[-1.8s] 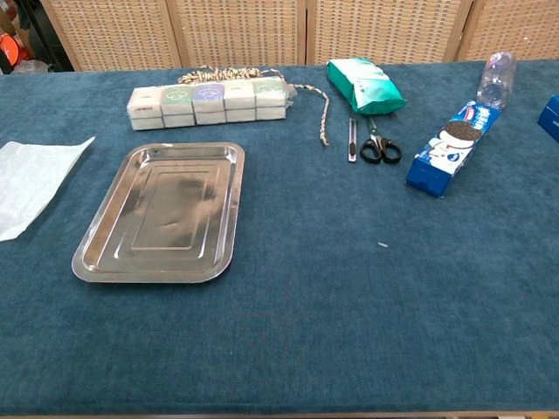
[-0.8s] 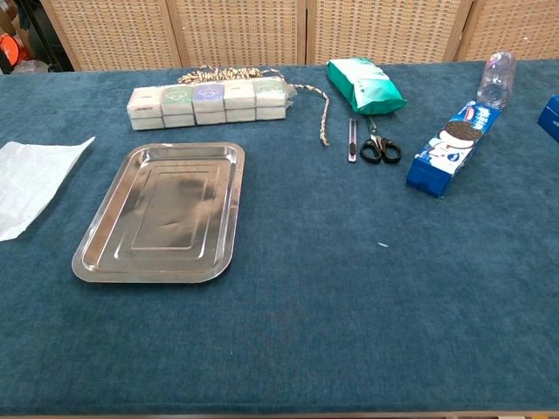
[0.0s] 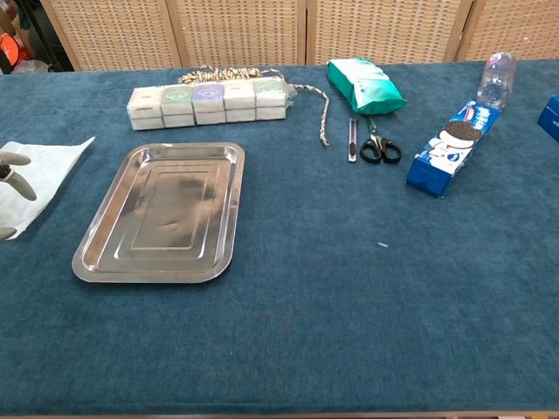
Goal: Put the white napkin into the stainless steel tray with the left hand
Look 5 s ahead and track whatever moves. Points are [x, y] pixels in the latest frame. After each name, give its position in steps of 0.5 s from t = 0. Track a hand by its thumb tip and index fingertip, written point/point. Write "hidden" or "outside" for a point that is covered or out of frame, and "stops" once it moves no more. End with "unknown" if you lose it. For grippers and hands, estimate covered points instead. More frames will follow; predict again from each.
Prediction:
white napkin: [30, 182] [30, 182] [30, 181] [29, 181] [29, 181] [29, 181] [30, 180] [30, 179] [30, 177] [31, 173] [38, 166]
left robot hand: [15, 230]/[34, 198] [24, 244]/[45, 211] [21, 243]/[41, 209] [11, 244]/[33, 209] [11, 248]/[30, 214] [16, 246]/[33, 215] [17, 242]/[30, 217] [13, 239]/[24, 220] [9, 236]/[20, 221] [8, 231]/[10, 226] [5, 222]/[6, 219]

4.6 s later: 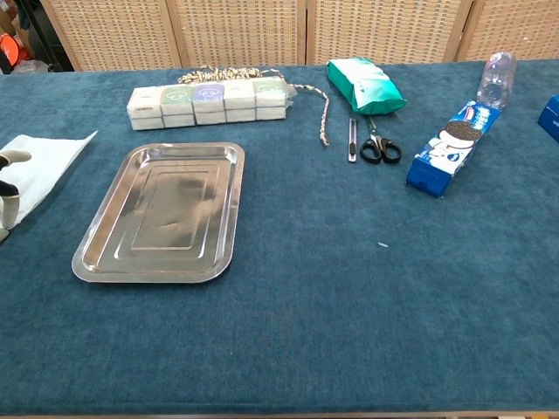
white napkin: [31, 172] [40, 165] [47, 157] [64, 135] [92, 113] [126, 111] [136, 146] [151, 162] [167, 171] [182, 170] [187, 170]
left robot hand: [7, 230]/[8, 228] [5, 220]/[6, 217] [2, 197]/[3, 193] [13, 140]/[12, 136] [37, 87]/[36, 82] [78, 83]/[76, 78] [110, 125]/[109, 121] [135, 155]/[134, 150] [156, 177]/[154, 173] [163, 193]/[162, 189] [159, 203]/[157, 198]

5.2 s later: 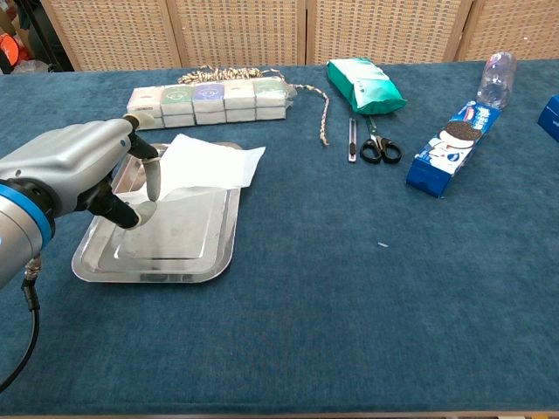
white napkin: [186, 171] [158, 171] [157, 182] [160, 197] [161, 211] stops
left robot hand: [155, 204]/[153, 200] [113, 194]/[111, 189] [127, 223]/[125, 218] [156, 230]/[151, 224] [183, 252]/[169, 218] [166, 240]/[157, 215] [161, 235]/[154, 215] [184, 229]/[177, 210] [200, 227]/[192, 208] [203, 227]/[196, 208] [202, 210]/[194, 191]

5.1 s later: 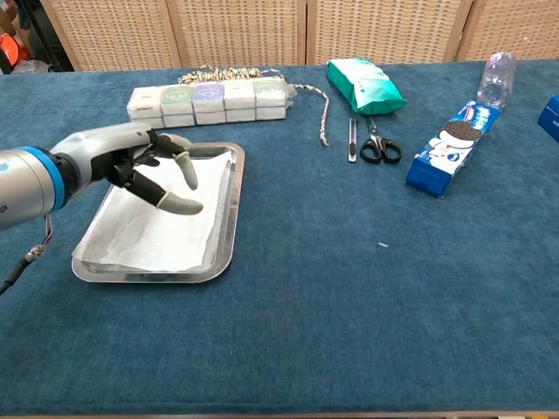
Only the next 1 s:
left robot hand: [202, 207]/[194, 188] [130, 159]/[126, 134] outside

